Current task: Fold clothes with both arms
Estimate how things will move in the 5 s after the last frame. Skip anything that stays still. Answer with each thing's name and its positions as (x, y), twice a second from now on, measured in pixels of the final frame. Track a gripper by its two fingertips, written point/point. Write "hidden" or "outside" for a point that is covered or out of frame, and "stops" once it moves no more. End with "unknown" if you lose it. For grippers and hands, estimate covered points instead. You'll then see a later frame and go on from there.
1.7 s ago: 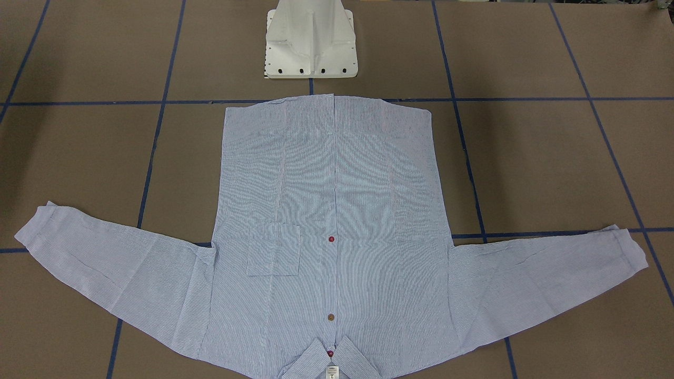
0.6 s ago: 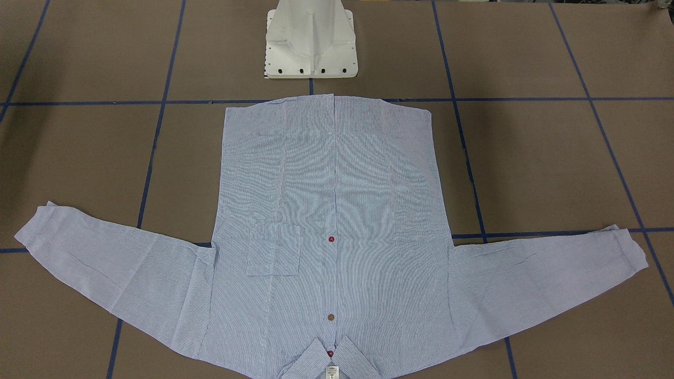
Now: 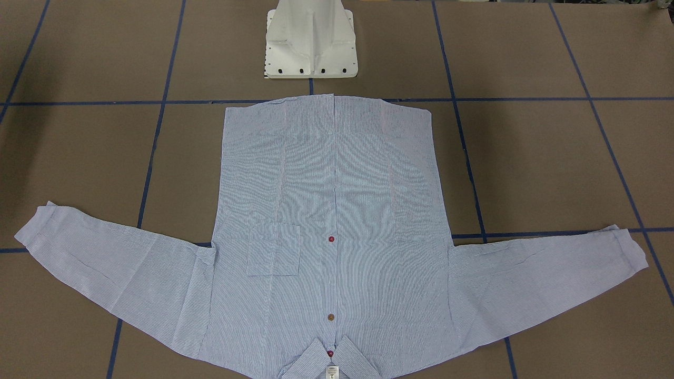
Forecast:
light blue striped shirt: (331, 254) (331, 254) (331, 254) (331, 254) (331, 254) (331, 254) (332, 254) (335, 254) (338, 254) (351, 253) (361, 252)
robot's right gripper: outside outside (37, 207)/(5, 208) (51, 215)/(28, 212) (51, 217)/(30, 215) (57, 217)/(39, 215) (64, 213)/(52, 213) (63, 212)/(62, 212) (103, 219)/(102, 219) (194, 231)/(193, 231) (304, 265)/(303, 265)

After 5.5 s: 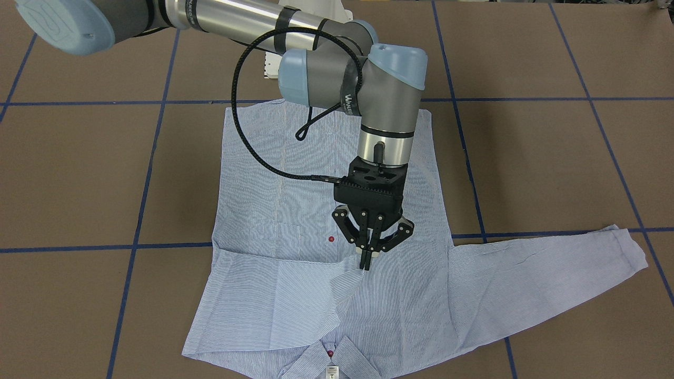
robot's left gripper: outside outside outside outside outside outside/(652, 190) (654, 219)/(609, 208) (645, 224)/(604, 215) (648, 221)/(611, 213) (642, 234)/(610, 227) (640, 238)/(611, 231)
robot's right gripper: (364, 269)/(363, 268) (405, 261)/(393, 257) (455, 249)/(405, 234) (406, 238)/(347, 223) (253, 224)/(193, 221) (106, 165)/(46, 170) (26, 145)/outside (14, 142)/outside stops

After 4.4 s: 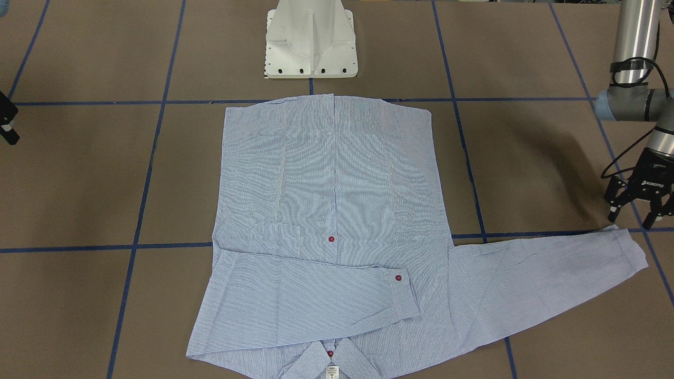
light blue striped shirt: (366, 252) (366, 252) (366, 252) (366, 252) (366, 252) (366, 252) (366, 252) (366, 252) (365, 252) (362, 251) (340, 247)
robot's left gripper: (644, 232)/(610, 225) (640, 238)/(610, 232) (640, 236)/(611, 230) (640, 236)/(610, 230) (637, 236)/(609, 230) (630, 234)/(606, 229) (619, 230)/(610, 227) (601, 226)/(600, 226) (592, 239)/(592, 239) (535, 219)/(535, 219) (388, 227)/(387, 227)

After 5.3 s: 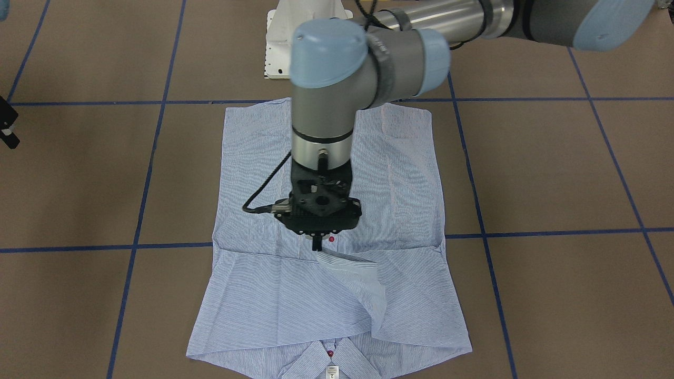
robot's left gripper: (322, 246)/(322, 246) (260, 232)/(260, 232) (233, 232)/(223, 232) (268, 248)/(222, 246) (335, 234)/(292, 225) (427, 166)/(385, 154) (457, 133)/(423, 123) (451, 127)/(420, 122) (434, 127)/(416, 124) stops
robot's right gripper: (14, 146)/outside (14, 147)/outside (14, 147)/outside (14, 147)/outside (33, 142)/outside (121, 110)/(82, 114) (188, 87)/(152, 87) (200, 82)/(164, 81) stops

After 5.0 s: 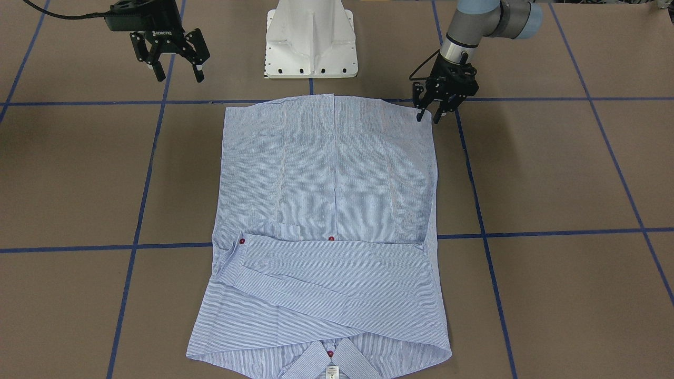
robot's left gripper: (434, 124)/(418, 121) (431, 121)/(416, 119) (430, 119)/(415, 117) (431, 119)/(417, 117) (421, 116)/(419, 116) (416, 111)/(415, 111) stops
robot's right gripper: (200, 83)/(164, 82) (200, 83)/(164, 82) (200, 84)/(164, 83) (199, 85)/(164, 84) (199, 85)/(164, 84) (205, 93)/(171, 91) (212, 104)/(182, 103) (214, 108)/(202, 107) (222, 107)/(211, 106) (230, 110)/(219, 109) (231, 109)/(220, 108)

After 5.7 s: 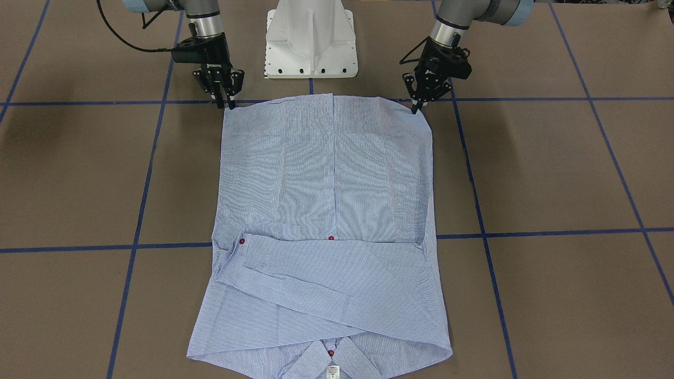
light blue striped shirt: (324, 244) (324, 244) (324, 244) (324, 237) (323, 206) (322, 174) (324, 192) (326, 226) stops
robot's left gripper: (414, 115)/(413, 115) (414, 115)/(413, 115) (413, 115)/(412, 114) (409, 106)/(408, 106) (403, 38)/(402, 37) (415, 32)/(414, 32) (427, 127)/(426, 127) (453, 172)/(452, 172) (442, 204)/(441, 204) (440, 214)/(439, 214) (439, 221)/(438, 221)
robot's right gripper: (233, 110)/(222, 109) (238, 110)/(229, 110) (230, 112)/(229, 112) (227, 96)/(227, 96) (215, 36)/(215, 36) (206, 31)/(206, 31) (190, 97)/(190, 97) (183, 155)/(183, 155) (202, 188)/(202, 188) (241, 207)/(233, 205) (279, 206)/(241, 201)

